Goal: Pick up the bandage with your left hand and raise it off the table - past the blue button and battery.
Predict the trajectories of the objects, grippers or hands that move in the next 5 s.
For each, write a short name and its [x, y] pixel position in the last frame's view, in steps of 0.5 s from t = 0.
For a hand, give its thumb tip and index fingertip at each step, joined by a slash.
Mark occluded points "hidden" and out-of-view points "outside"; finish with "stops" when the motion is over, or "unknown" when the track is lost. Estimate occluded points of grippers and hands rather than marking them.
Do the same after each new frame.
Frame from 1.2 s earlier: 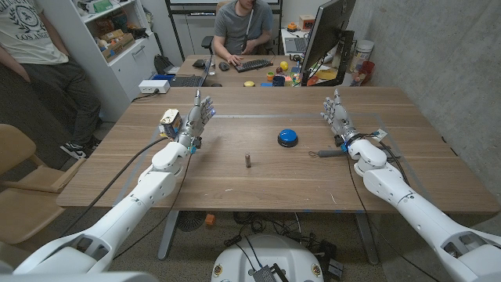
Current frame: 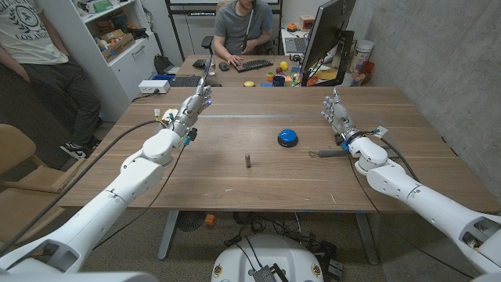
left robot hand: [203, 78]/[210, 87] [208, 78]/[207, 83] [210, 84]/[203, 82] [206, 94]/[201, 87] [197, 107]/[193, 96] [192, 119]/[187, 109] [186, 131]/[181, 121] [178, 141]/[172, 132] [171, 152]/[164, 144] [167, 160]/[161, 151] [166, 167]/[161, 156]
right robot hand: [335, 88]/[326, 97] [335, 89]/[326, 97] [334, 88]/[326, 98] [331, 88]/[323, 97] [326, 89]/[319, 98] [325, 89]/[319, 98] [324, 89]/[318, 98] [322, 89]/[316, 98] stops

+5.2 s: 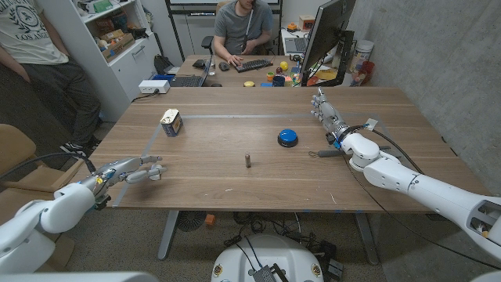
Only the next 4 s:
white bandage roll: [156, 172] [155, 172] [155, 172] [154, 172] [153, 172] [146, 164] [135, 128] [137, 91] [141, 68]
left robot hand: [166, 169]/[161, 158] [163, 171]/[162, 161] [160, 174]/[162, 165] [156, 176]/[161, 167] [152, 177]/[158, 169] [144, 169]/[151, 161] [134, 133]/[142, 125] [135, 97]/[142, 87] [139, 74]/[146, 64]

